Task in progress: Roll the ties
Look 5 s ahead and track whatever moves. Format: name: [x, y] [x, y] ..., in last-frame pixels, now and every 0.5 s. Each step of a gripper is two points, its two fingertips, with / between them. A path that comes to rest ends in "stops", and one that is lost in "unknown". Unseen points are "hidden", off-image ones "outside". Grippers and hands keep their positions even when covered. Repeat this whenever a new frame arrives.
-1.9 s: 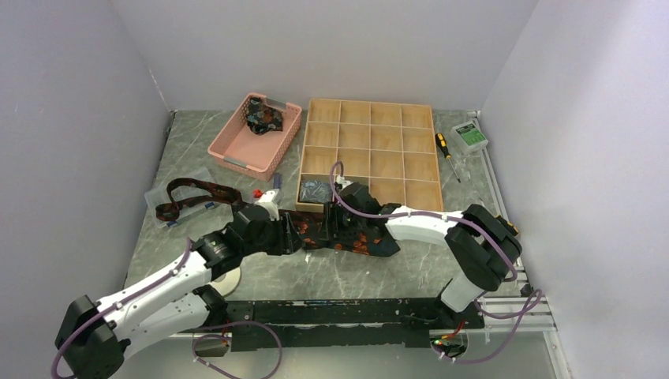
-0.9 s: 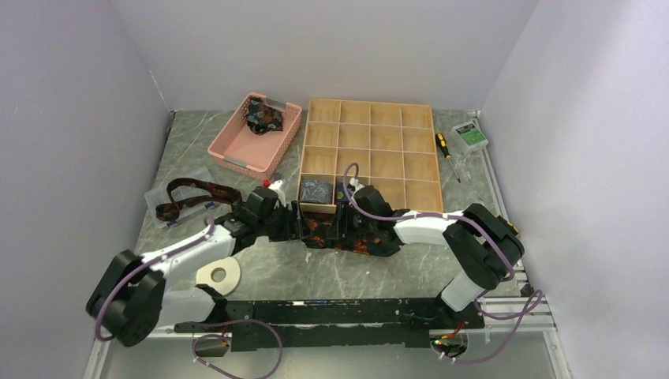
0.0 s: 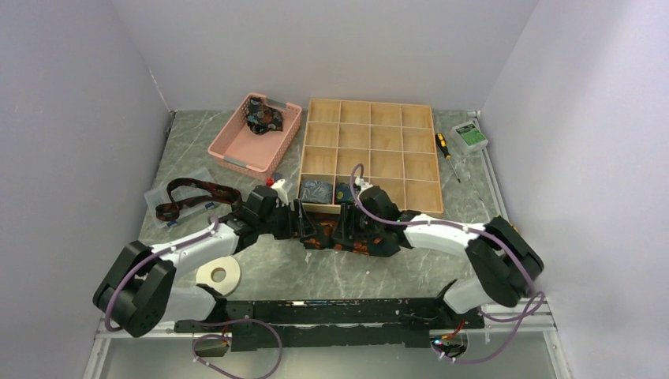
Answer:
dark tie with orange flowers: [350, 237] [348, 238] [348, 234] [348, 230] [347, 227] [346, 226] [346, 225] [348, 223] stops
robot's left gripper: [300, 232]/[315, 231] [292, 231]/[309, 227] [285, 230]/[302, 225] [288, 228]/[304, 223] [288, 222]/[303, 217] [286, 220]/[302, 214] [286, 222]/[301, 216] [286, 222]/[301, 217] [295, 211]/[310, 205] [302, 215]/[316, 209] [309, 215]/[321, 210]
robot's right gripper: [333, 236]/[346, 235] [320, 263]/[324, 260] [313, 253]/[317, 251] [320, 236]/[324, 235] [323, 229]/[328, 228] [318, 228]/[324, 228] [318, 222]/[323, 222] [322, 234]/[339, 232] [323, 209]/[334, 209] [325, 213]/[335, 214] [332, 218]/[338, 219]

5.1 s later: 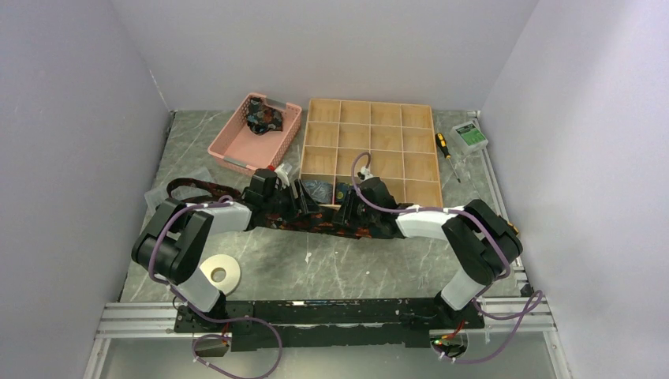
robot's left gripper: [309, 215]/[322, 210] [318, 215]/[329, 212] [316, 216]/[329, 214] [321, 218]/[324, 218] [321, 214]/[322, 214] [322, 217]/[323, 217] [327, 221]/[329, 222] [335, 223]/[346, 229] [346, 220]/[365, 229] [334, 208]/[356, 215] [302, 206]/[322, 205]
robot's right gripper: [333, 220]/[338, 221] [334, 223]/[339, 224] [334, 224]/[339, 225] [334, 224]/[338, 226] [339, 217]/[350, 220] [359, 227]/[370, 231] [379, 232]/[391, 237] [382, 239]/[394, 244] [380, 240]/[393, 245] [370, 240]/[382, 244] [348, 218]/[358, 221]

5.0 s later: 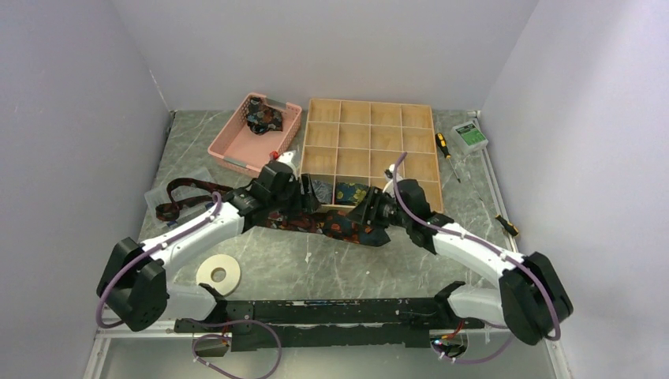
dark tie with orange flowers: [356, 229] [356, 229] [356, 229] [356, 229] [356, 228] [356, 227] [338, 224] [335, 225] [332, 225] stops
robot's left gripper: [302, 207]/[320, 205] [315, 209]/[329, 207] [323, 211]/[336, 209] [328, 222]/[343, 223] [337, 228]/[347, 229] [339, 227]/[345, 228] [312, 217]/[320, 219] [315, 221]/[322, 225] [319, 221]/[338, 232] [315, 214]/[338, 219] [289, 216]/[309, 211]
robot's right gripper: [346, 217]/[356, 220] [343, 223]/[351, 225] [352, 229]/[359, 231] [353, 229]/[359, 231] [352, 228]/[359, 230] [353, 227]/[363, 230] [366, 222]/[379, 225] [377, 232]/[391, 236] [377, 234]/[392, 238] [366, 236]/[384, 240] [332, 217]/[351, 220]

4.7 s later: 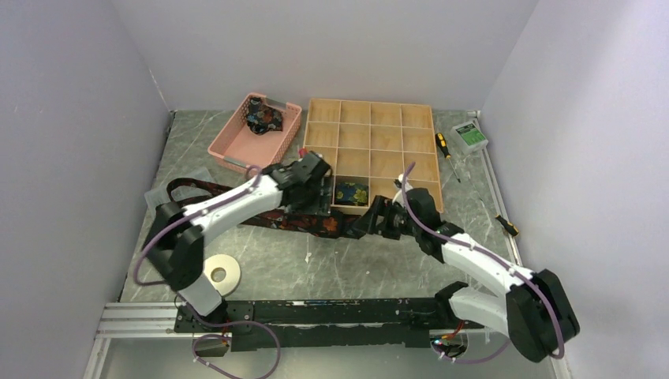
robot's left gripper: [302, 212]/[325, 213] [296, 214]/[312, 209] [309, 214]/[321, 210] [308, 215]/[319, 210] [302, 217]/[314, 213] [306, 219]/[313, 217] [308, 218]/[314, 216] [306, 219]/[313, 216] stops
robot's right gripper: [353, 226]/[371, 230] [330, 221]/[349, 224] [325, 218]/[341, 222] [322, 216]/[341, 221] [321, 220]/[340, 226] [315, 221]/[333, 228] [312, 220]/[331, 227] [319, 218]/[341, 224] [323, 222]/[343, 224] [335, 223]/[352, 226] [332, 216]/[351, 222]

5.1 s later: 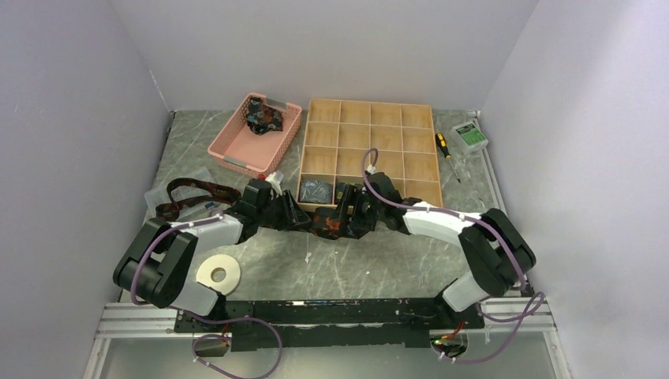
dark tie with orange flowers: [327, 223] [328, 223] [328, 223] [326, 222] [328, 220] [353, 198] [415, 151] [424, 174] [400, 193] [387, 196] [386, 195]
robot's left gripper: [303, 222]/[310, 219] [313, 224]/[317, 222] [313, 225]/[317, 224] [313, 225]/[316, 224] [312, 226]/[314, 225] [306, 214]/[309, 213] [301, 214]/[304, 214] [303, 224]/[305, 224] [301, 229]/[303, 229] [299, 234]/[301, 234] [300, 240]/[302, 239]
robot's right gripper: [330, 218]/[349, 225] [326, 220]/[340, 227] [321, 218]/[338, 227] [320, 220]/[332, 226] [322, 222]/[327, 225] [347, 210]/[353, 213] [416, 156]/[424, 159] [428, 165]/[438, 166] [395, 189]/[404, 188] [379, 196]/[387, 197] [375, 195]/[382, 197]

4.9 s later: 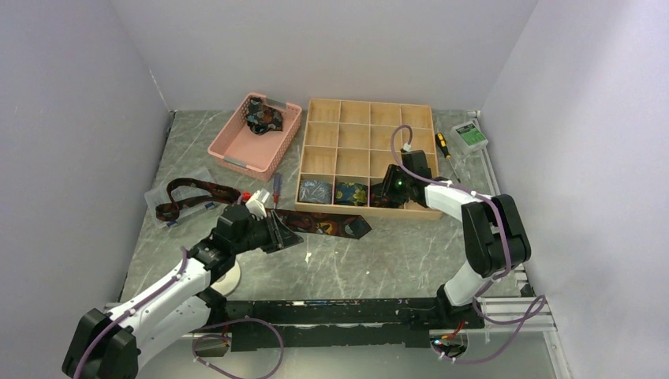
robot's left gripper: [300, 240]/[302, 239] [299, 238]/[301, 238] [298, 239]/[301, 238] [298, 240]/[300, 239] [295, 238]/[299, 237] [278, 228]/[290, 225] [225, 216]/[253, 206] [218, 217]/[247, 208] [212, 219]/[243, 211] stops
robot's right gripper: [376, 195]/[383, 198] [382, 195]/[400, 200] [392, 193]/[400, 195] [391, 194]/[396, 195] [386, 175]/[409, 181] [394, 183]/[418, 188] [396, 187]/[419, 190] [396, 189]/[418, 192] stops

